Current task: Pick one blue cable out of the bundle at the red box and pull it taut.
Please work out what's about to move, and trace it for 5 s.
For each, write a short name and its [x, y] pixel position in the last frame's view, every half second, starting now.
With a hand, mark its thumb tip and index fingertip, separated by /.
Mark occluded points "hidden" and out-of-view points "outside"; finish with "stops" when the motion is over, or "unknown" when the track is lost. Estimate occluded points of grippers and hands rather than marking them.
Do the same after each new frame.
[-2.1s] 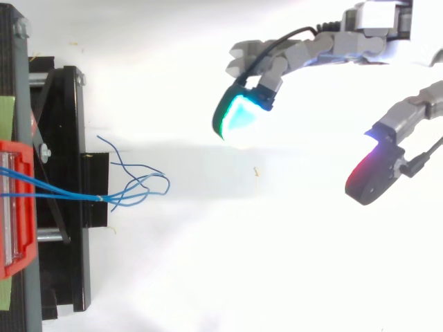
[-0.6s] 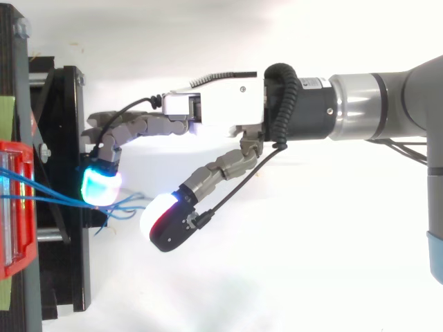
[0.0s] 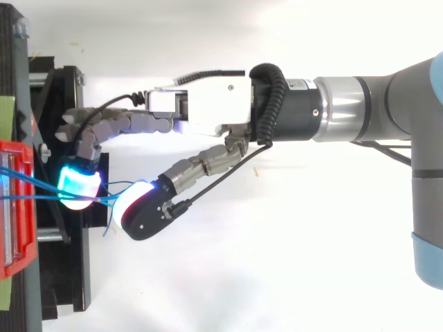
blue cable: [100, 199] [105, 196] [106, 197] [106, 198] [104, 199] [106, 203] [109, 208] [111, 215] [116, 220] stops
blue cable: [94, 199] [98, 196] [99, 196] [99, 198] [98, 199] [99, 203] [101, 207] [102, 214] [106, 216] stops
blue cable: [91, 199] [95, 196] [96, 197] [96, 198] [94, 198] [96, 202] [98, 207] [100, 214] [103, 216] stops
robot hand with glowing fingertips: [122, 227]/[74, 208] [127, 233]/[82, 210] [132, 247]/[89, 221] [140, 249]/[94, 219] [136, 232]/[92, 206] [129, 233]/[88, 219] [137, 248]/[91, 225] [139, 257]/[98, 234] [127, 250]/[107, 239] [130, 252]/[111, 239] [132, 254]/[114, 239]

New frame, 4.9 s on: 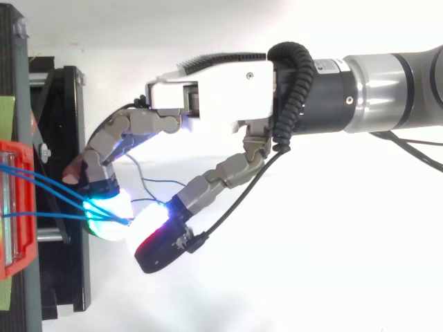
blue cable: [115, 219] [117, 220] [118, 221] [121, 221] [125, 222] [130, 221] [127, 219] [128, 220] [129, 222] stops
blue cable: [106, 212] [107, 214] [109, 214] [110, 210] [114, 206] [118, 203] [116, 199] [117, 198] [118, 197] [118, 199] [119, 201]
blue cable: [102, 216] [104, 217] [105, 217] [107, 215] [110, 214] [114, 212] [113, 207] [113, 207] [114, 208] stops
robot hand with glowing fingertips: [133, 254]/[114, 239] [130, 253]/[115, 240] [132, 252]/[118, 240] [143, 252]/[130, 240] [156, 253]/[144, 241] [165, 256]/[152, 241] [180, 264]/[148, 239] [179, 267]/[150, 242] [179, 270]/[152, 244] [173, 265]/[155, 243] [168, 260]/[157, 243]

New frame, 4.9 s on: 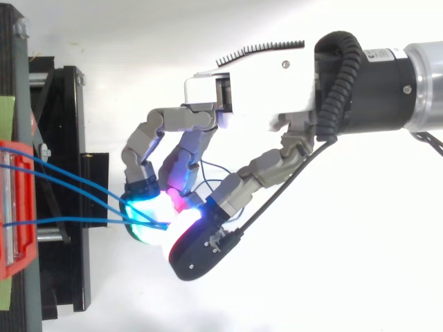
blue cable: [119, 201] [120, 201] [121, 201] [117, 197] [117, 196] [101, 259] [78, 282] stops
blue cable: [116, 211] [117, 212] [118, 213] [114, 207] [114, 206] [116, 209] [78, 277] [69, 295] stops
robot hand with glowing fingertips: [168, 260]/[157, 243] [166, 259]/[157, 243] [163, 259]/[158, 244] [177, 273]/[154, 246] [175, 271]/[154, 246] [167, 263]/[168, 238] [177, 270]/[164, 243] [165, 261]/[159, 247] [162, 257]/[159, 245] [161, 254]/[160, 243] [158, 250]/[161, 241]

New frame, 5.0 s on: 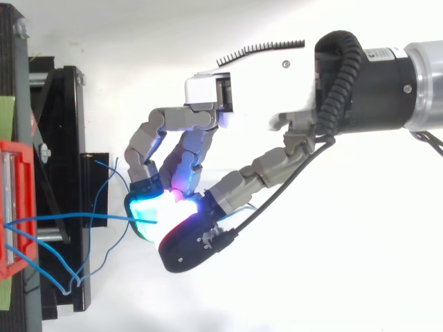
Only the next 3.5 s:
blue cable: [132, 219] [143, 204] [148, 190] [145, 184] [141, 185] stops
blue cable: [79, 283] [86, 277] [90, 273] [90, 272] stops
blue cable: [69, 293] [69, 287] [69, 284] [70, 284] stops
robot hand with glowing fingertips: [158, 250]/[161, 241] [184, 235]/[188, 226] [199, 223]/[203, 214] [200, 221]/[202, 212] [204, 226]/[199, 215] stops

